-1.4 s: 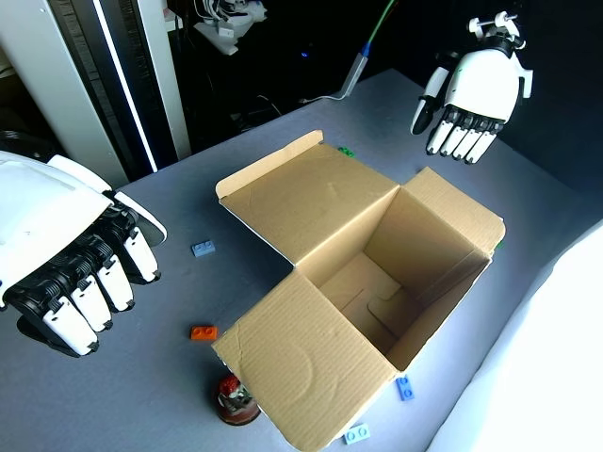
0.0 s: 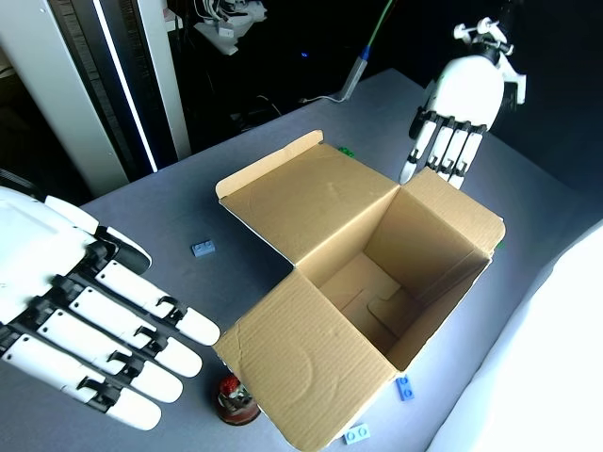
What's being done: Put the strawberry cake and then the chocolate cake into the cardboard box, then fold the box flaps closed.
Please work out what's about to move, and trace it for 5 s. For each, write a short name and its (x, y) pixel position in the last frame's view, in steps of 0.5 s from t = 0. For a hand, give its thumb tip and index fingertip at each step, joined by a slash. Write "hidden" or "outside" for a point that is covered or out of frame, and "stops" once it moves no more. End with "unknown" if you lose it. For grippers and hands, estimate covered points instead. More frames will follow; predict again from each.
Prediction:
red and cream strawberry cake: hidden hidden hidden hidden hidden hidden hidden hidden (474, 169) (506, 158) (512, 158)
right robot hand: (414, 137)/(403, 182) (413, 157)/(406, 199) (412, 177)/(408, 216) (415, 195)/(412, 229) (416, 203)/(414, 229) (417, 209)/(416, 228) (420, 205)/(419, 225) (432, 182)/(435, 202) (458, 165)/(464, 188) (493, 150)/(507, 174) (499, 147)/(511, 172)

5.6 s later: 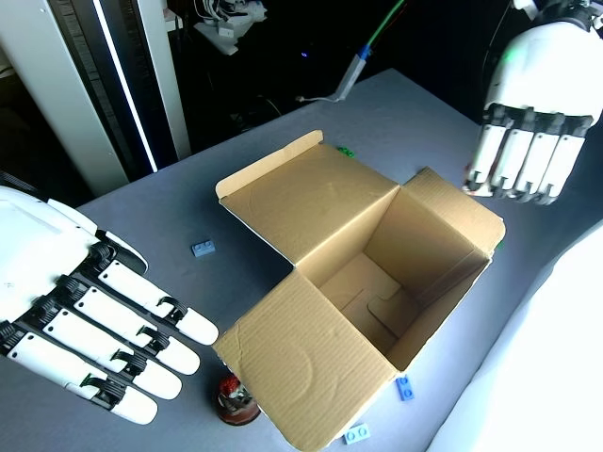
red and cream strawberry cake: (490, 176) (450, 194) (417, 220) (396, 245) (377, 264) (359, 283) (348, 295) stops
left robot hand: (145, 269)/(215, 339) (147, 269)/(214, 339) (148, 267)/(216, 338) (154, 276)/(217, 353) (167, 299)/(221, 389) (181, 321)/(226, 425) (198, 342)/(238, 449) (216, 354)/(262, 450) (223, 361)/(274, 445) (225, 366)/(273, 435) (223, 371)/(264, 425)
right robot hand: (483, 162)/(472, 186) (442, 178)/(416, 207) (408, 203)/(377, 236) (401, 209)/(379, 249) (414, 189)/(410, 243) (427, 169)/(441, 236) (443, 147)/(473, 219) (448, 130)/(477, 194) (428, 126)/(448, 184) (415, 126)/(428, 181) (403, 129)/(411, 180)

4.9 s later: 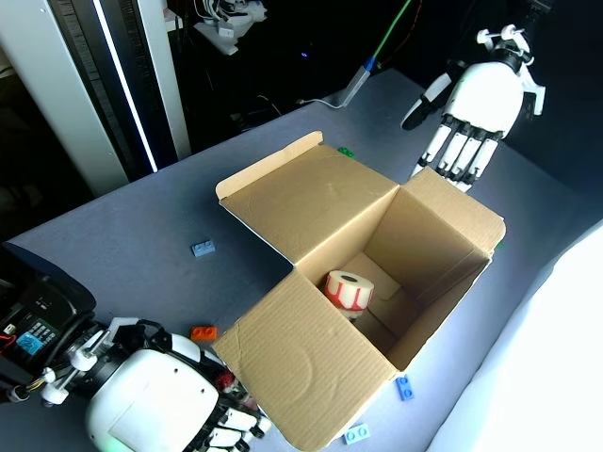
red and cream strawberry cake: (348, 295) (348, 295) (348, 295) (348, 295) hidden hidden hidden hidden (392, 291) (378, 287) (379, 286)
brown chocolate cake: (237, 395) (210, 395) (192, 404) (279, 347) hidden hidden hidden hidden (375, 322) stops
left robot hand: (225, 371)/(268, 425) (200, 375)/(234, 428) (184, 376)/(223, 445) (254, 316)/(322, 391) (346, 259)/(397, 288) (373, 240)/(432, 265) (374, 232)/(457, 278) (350, 228)/(451, 302) (302, 227)/(415, 337) (205, 306)/(255, 441) (187, 309)/(228, 419)
right robot hand: (403, 128)/(411, 180) (404, 136)/(413, 179) (402, 140)/(412, 180) (402, 142)/(410, 181) (403, 144)/(414, 182) (403, 146)/(417, 184) (403, 148)/(419, 185) (409, 152)/(429, 188) (419, 159)/(447, 194) (435, 158)/(482, 204) (439, 150)/(492, 199)

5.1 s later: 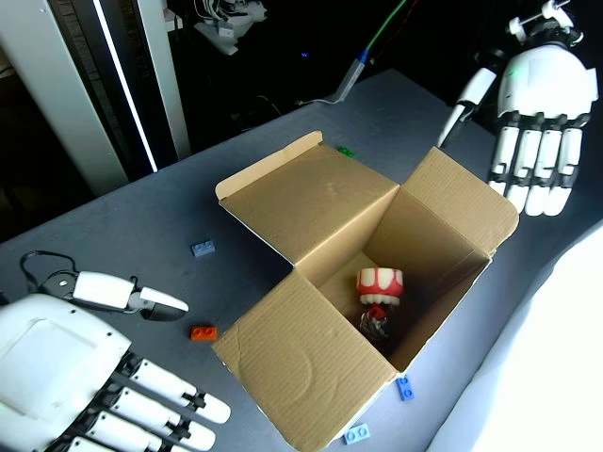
cardboard box with flaps: (360, 279) (353, 283) (353, 283) (354, 278) (360, 269) (363, 264) (364, 265) (364, 265) (363, 264) stops
left robot hand: (186, 309)/(227, 415) (189, 312)/(228, 400) (208, 304)/(246, 388) (235, 282)/(285, 380) (275, 235)/(345, 330) (293, 216)/(363, 287) (292, 223)/(357, 272) (277, 226)/(342, 296) (230, 232)/(285, 343) (190, 243)/(219, 351) (185, 251)/(195, 338)
right robot hand: (439, 149)/(493, 198) (407, 142)/(443, 207) (384, 149)/(409, 214) (367, 158)/(385, 222) (362, 164)/(380, 225) (381, 164)/(403, 223) (422, 165)/(456, 225) (423, 159)/(455, 214) (376, 143)/(387, 191) (346, 132)/(350, 173) (330, 122)/(335, 162)

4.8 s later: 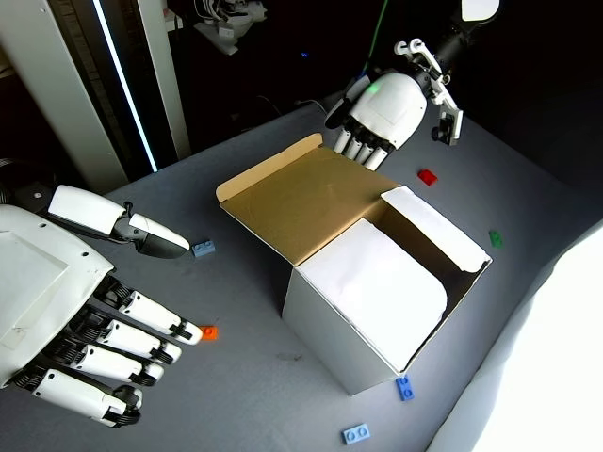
cardboard box with flaps: (363, 264) (363, 253) (363, 243) (377, 266) (387, 285) stops
left robot hand: (187, 249)/(200, 337) (180, 254)/(187, 339) (173, 260)/(174, 341) (174, 257)/(176, 341) (176, 252)/(182, 339) (178, 248)/(186, 335) (178, 247)/(187, 335) (177, 247)/(181, 331) (177, 248)/(171, 319) (175, 252)/(167, 309) (173, 256)/(162, 299)
right robot hand: (328, 126)/(332, 165) (334, 117)/(340, 158) (340, 107)/(349, 152) (360, 121)/(371, 172) (383, 142)/(401, 200) (398, 164)/(426, 224) (406, 171)/(435, 229) (419, 161)/(448, 214) (435, 144)/(460, 185) (428, 131)/(447, 161) (421, 119)/(434, 137)

